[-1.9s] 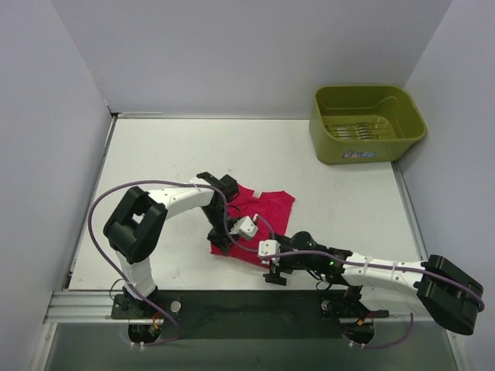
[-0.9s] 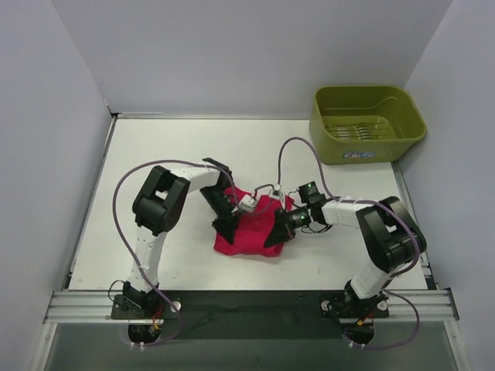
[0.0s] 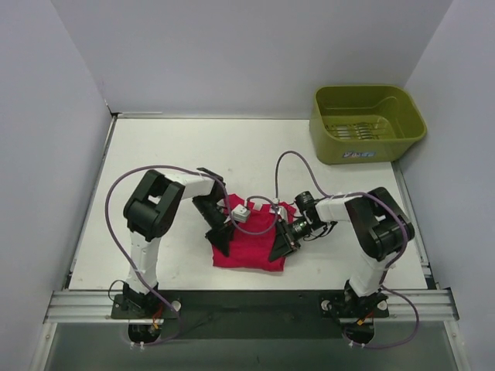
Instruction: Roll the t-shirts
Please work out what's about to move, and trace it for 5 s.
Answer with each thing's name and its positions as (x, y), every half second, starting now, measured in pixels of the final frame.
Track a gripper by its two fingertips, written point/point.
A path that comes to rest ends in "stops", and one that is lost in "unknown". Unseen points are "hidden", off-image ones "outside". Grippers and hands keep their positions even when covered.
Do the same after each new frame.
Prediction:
robot's left gripper: (230, 254)/(229, 255) (229, 250)/(222, 258) (211, 223)/(212, 246) (219, 236)/(221, 262) (229, 239)/(227, 255) (231, 252)/(229, 262) (233, 255)/(229, 267) (231, 261)/(226, 273) (229, 258)/(225, 272) (230, 253)/(226, 266) (226, 220)/(227, 243)
robot's right gripper: (270, 260)/(271, 260) (266, 262)/(267, 263) (261, 257)/(262, 258) (260, 256)/(261, 258) (260, 255)/(261, 256) (275, 239)/(284, 235) (276, 289)/(273, 261) (265, 281)/(262, 252) (261, 268)/(267, 242) (263, 264)/(269, 255) (261, 250)/(263, 249)

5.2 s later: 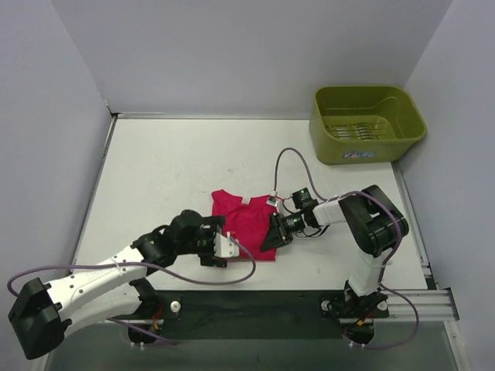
robot's left gripper: (225, 225)/(226, 252) (229, 239)/(227, 258) (227, 236)/(227, 241) (231, 242)/(230, 245) (232, 247)/(231, 250) (232, 248)/(231, 250) (234, 240)/(233, 241) (230, 237)/(229, 238) (225, 231)/(225, 231) (225, 237)/(225, 238) (223, 249)/(222, 250)
robot's right gripper: (261, 249)/(262, 249) (261, 250)/(262, 251) (265, 239)/(270, 239) (267, 272)/(270, 240) (264, 270)/(265, 238) (260, 263)/(261, 241) (261, 240)/(262, 236) (255, 235)/(256, 234) (252, 227)/(252, 226) (258, 231)/(258, 230) (256, 238)/(257, 237)

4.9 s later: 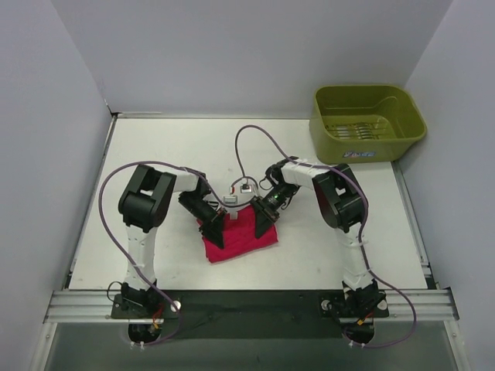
red t-shirt: (239, 234) (237, 233) (242, 231) (247, 228) (247, 225) (247, 227) (251, 237) (250, 243) (247, 248) (247, 238) (254, 229)
robot's left gripper: (224, 248)/(224, 248) (211, 240)/(210, 244) (183, 216)/(194, 237) (214, 221)/(219, 247) (227, 228)/(228, 253) (223, 231)/(223, 234) (225, 246)/(225, 250) (228, 252)/(227, 255) (224, 255)/(224, 257) (222, 246)/(222, 248) (229, 231)/(228, 232)
robot's right gripper: (257, 237)/(258, 236) (253, 233)/(255, 233) (263, 234)/(265, 235) (264, 234)/(266, 234) (264, 233)/(266, 233) (263, 232)/(265, 233) (294, 206)/(305, 196) (286, 266)/(287, 234) (275, 267)/(272, 240) (267, 238)/(267, 233) (274, 234)/(275, 231)

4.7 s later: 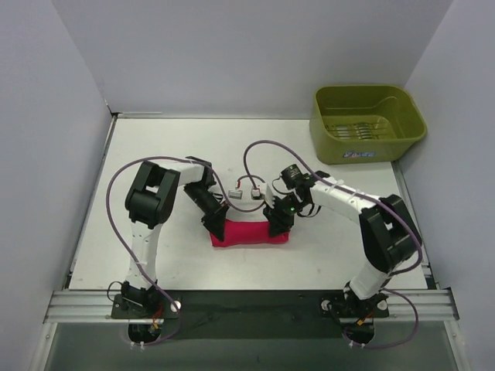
red t-shirt: (250, 233) (259, 225) (264, 228) (266, 230) (269, 230) (271, 229) (271, 225) (268, 228) (267, 236) stops
robot's left gripper: (224, 239)/(224, 240) (234, 225)/(234, 225) (235, 219)/(237, 219) (199, 195)/(210, 210) (243, 219)/(242, 245) (258, 212)/(256, 235) (260, 209)/(259, 221) (257, 217)/(254, 226) (256, 226)/(253, 233) (253, 229)/(253, 236) (253, 230)/(253, 237)
robot's right gripper: (270, 235)/(270, 231) (278, 232)/(280, 230) (283, 235)/(285, 234) (286, 237)/(287, 237) (287, 235)/(289, 235) (290, 232)/(291, 234) (287, 229)/(292, 234) (319, 216)/(331, 204) (292, 251)/(299, 218) (280, 255)/(286, 225) (274, 251)/(281, 223)

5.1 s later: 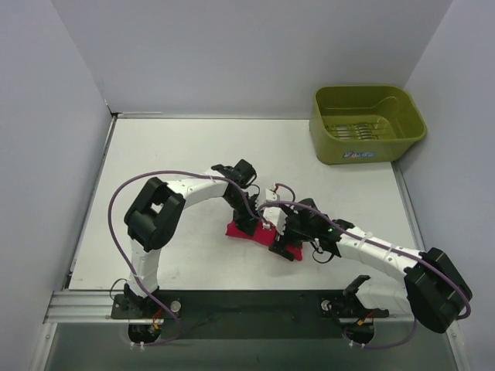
red t-shirt: (265, 237) (264, 236) (262, 235) (258, 236) (262, 220) (304, 132) (343, 98) (345, 96) (335, 115) (333, 121) (333, 121)
robot's left gripper: (253, 230)/(253, 237) (251, 230)/(252, 236) (250, 231)/(251, 237) (246, 233)/(247, 241) (204, 156)/(215, 176) (197, 160)/(210, 177) (196, 175)/(208, 190) (191, 177)/(205, 191) (191, 178)/(205, 191) (192, 181)/(206, 193) (194, 174)/(208, 185)
robot's right gripper: (274, 251)/(281, 223) (272, 250)/(276, 223) (267, 250)/(270, 224) (264, 241)/(264, 235) (268, 213)/(268, 206) (321, 125)/(325, 118) (358, 106)/(364, 103) (359, 105)/(365, 102) (347, 125)/(353, 122) (334, 134)/(339, 130) (328, 138)/(344, 133)

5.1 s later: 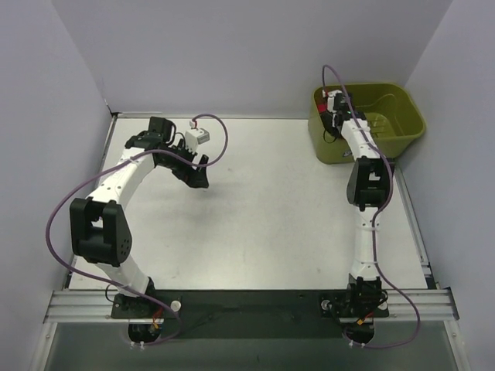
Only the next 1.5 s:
robot's left gripper: (195, 174)/(208, 185) (199, 173)/(212, 186) (191, 160)/(205, 174) (180, 154)/(200, 165)
robot's right gripper: (327, 138)/(344, 134) (343, 105)/(369, 108) (337, 122)/(365, 121) (293, 152)/(325, 141)

